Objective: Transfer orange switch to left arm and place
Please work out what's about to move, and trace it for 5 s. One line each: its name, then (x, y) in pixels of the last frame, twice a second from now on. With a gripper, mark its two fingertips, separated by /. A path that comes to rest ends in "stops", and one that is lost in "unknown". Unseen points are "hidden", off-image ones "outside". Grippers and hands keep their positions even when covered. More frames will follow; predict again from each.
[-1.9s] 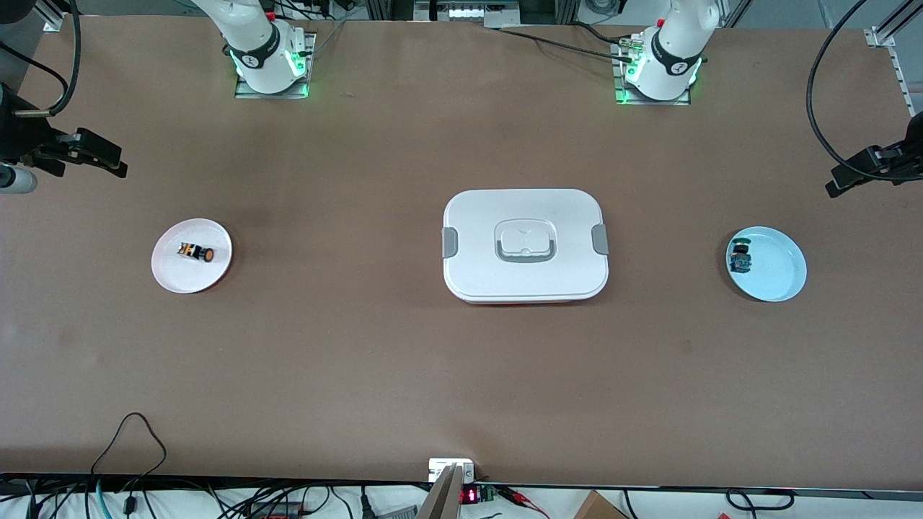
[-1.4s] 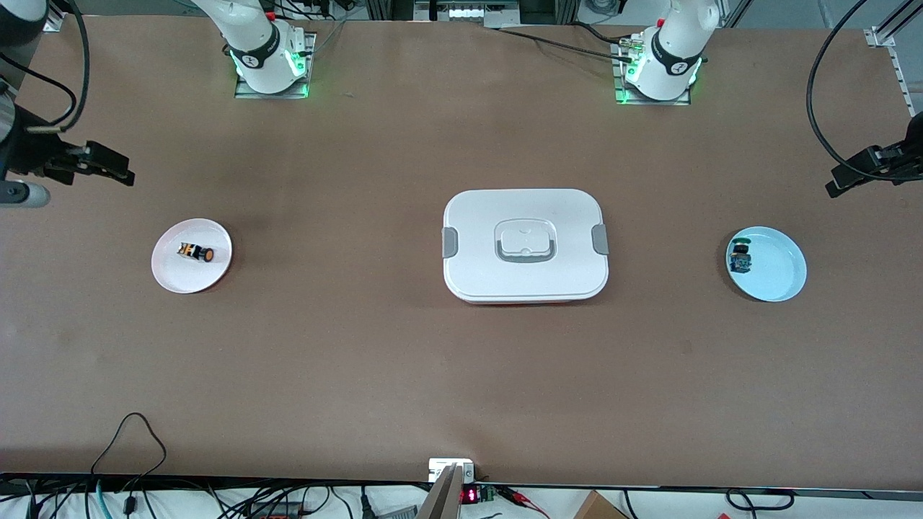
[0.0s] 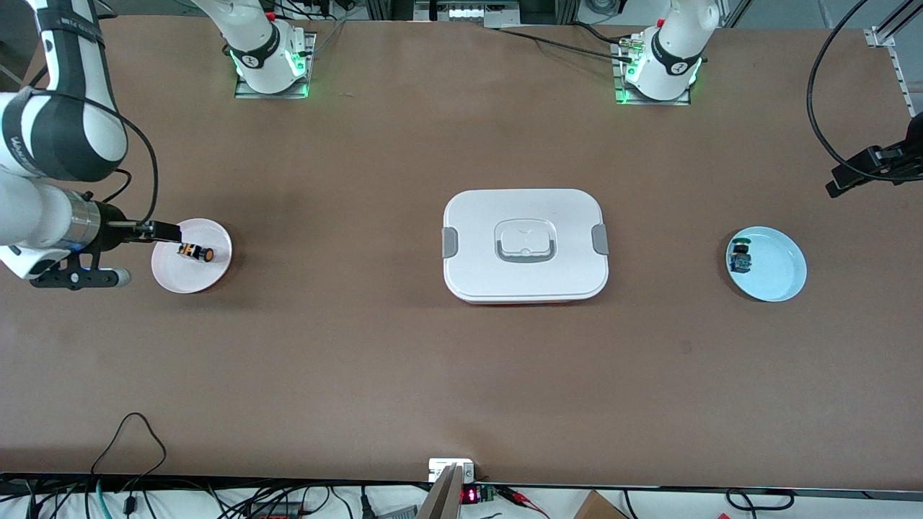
robot's right gripper: (130, 237)/(178, 238) (132, 246)/(174, 250) (153, 254)/(192, 258) (170, 246)/(207, 248) (168, 244)/(204, 248) (176, 250)/(211, 256) (179, 248)/(213, 259) (181, 244)/(214, 256) (182, 243)/(214, 256) (185, 241)/(216, 253) (194, 239)/(220, 247)

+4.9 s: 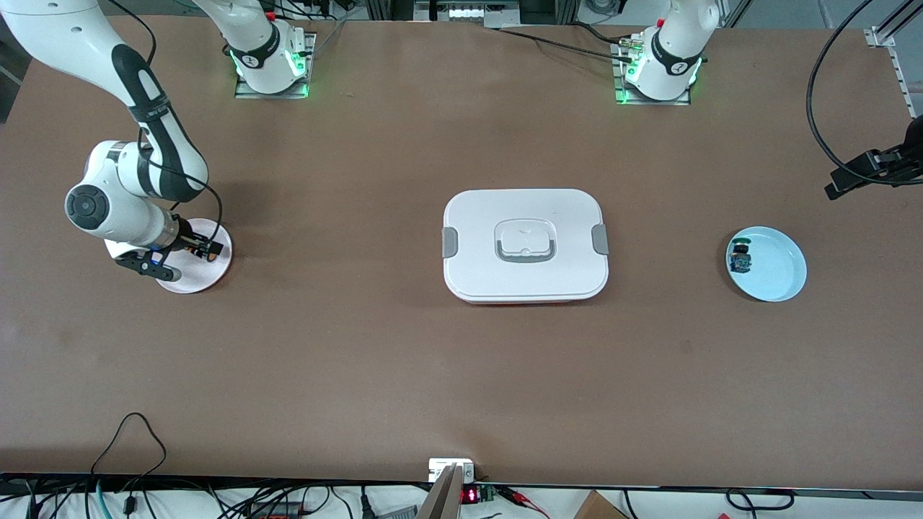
orange and black switch: (203, 248) (207, 242) (207, 241) (257, 228) (316, 204) (391, 162) (440, 139) (464, 125) (474, 128) (479, 128) (482, 125)
robot's left gripper: (830, 194)/(888, 183) (830, 194)/(888, 183) (833, 194)/(892, 183) (855, 185)/(916, 172) (830, 182)/(889, 171) (762, 147)/(795, 152) (672, 186)/(670, 186) (526, 180)/(539, 174) (505, 121)/(522, 126) (489, 114)/(510, 133) (482, 123)/(501, 140)
robot's right gripper: (192, 240)/(217, 249) (189, 242)/(218, 242) (186, 247)/(216, 241) (224, 248)/(256, 235) (296, 212)/(324, 189) (377, 180)/(398, 146) (438, 161)/(447, 120) (468, 152)/(470, 107) (482, 153)/(485, 108) (485, 154)/(487, 109) (489, 151)/(492, 105)

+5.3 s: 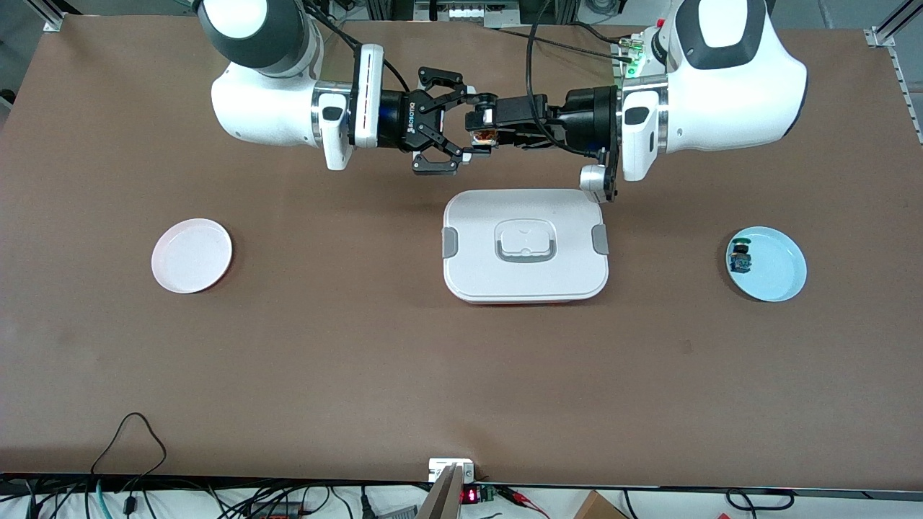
orange and black switch: (483, 124) (484, 124) (489, 124) (494, 123) (510, 125) (590, 154) (701, 203) (772, 235) (805, 259) (794, 264) (786, 268)
robot's left gripper: (467, 123)/(485, 138) (469, 127)/(485, 140) (470, 132)/(479, 139) (473, 129)/(481, 135) (490, 137)/(497, 142) (586, 167)/(590, 170) (695, 216)/(702, 218) (760, 244)/(773, 247) (793, 270)/(808, 273) (783, 274)/(797, 277) (775, 273)/(794, 277)
robot's right gripper: (492, 149)/(494, 103) (492, 149)/(495, 103) (492, 150)/(495, 104) (496, 146)/(498, 100) (490, 155)/(493, 94) (460, 184)/(468, 124) (408, 207)/(412, 147) (377, 205)/(376, 150) (309, 217)/(314, 174) (244, 205)/(271, 171) (153, 182)/(200, 165)

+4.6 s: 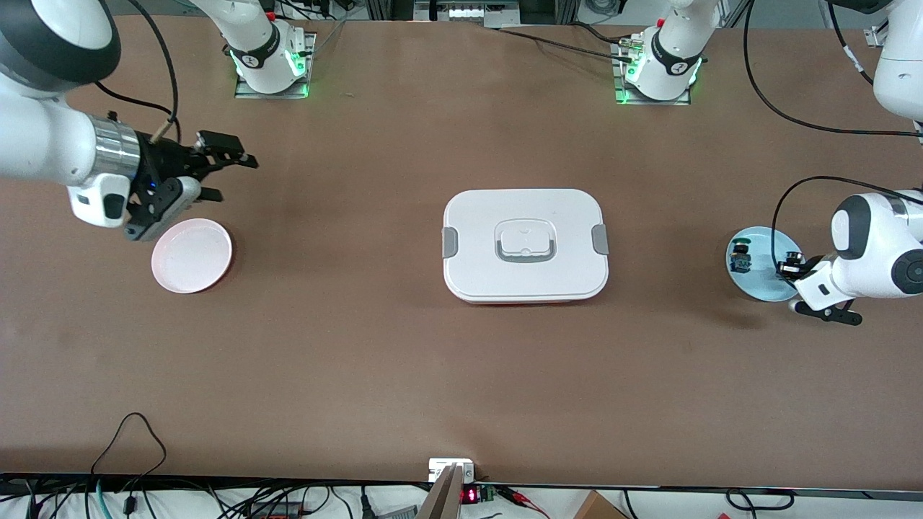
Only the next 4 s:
robot's left gripper: (781, 274)/(795, 276) (773, 274)/(798, 279) (816, 284)/(866, 292) (860, 250)/outside (835, 229)/(903, 244) (817, 185)/(878, 196) (798, 172)/(863, 178) stops
robot's right gripper: (222, 195)/(254, 164) (145, 184)/(193, 168) (94, 198)/(145, 191) (83, 203)/(135, 203) (91, 206)/(145, 202) (105, 198)/(158, 196) (101, 197)/(155, 197) (83, 198)/(139, 199) (81, 198)/(138, 198)

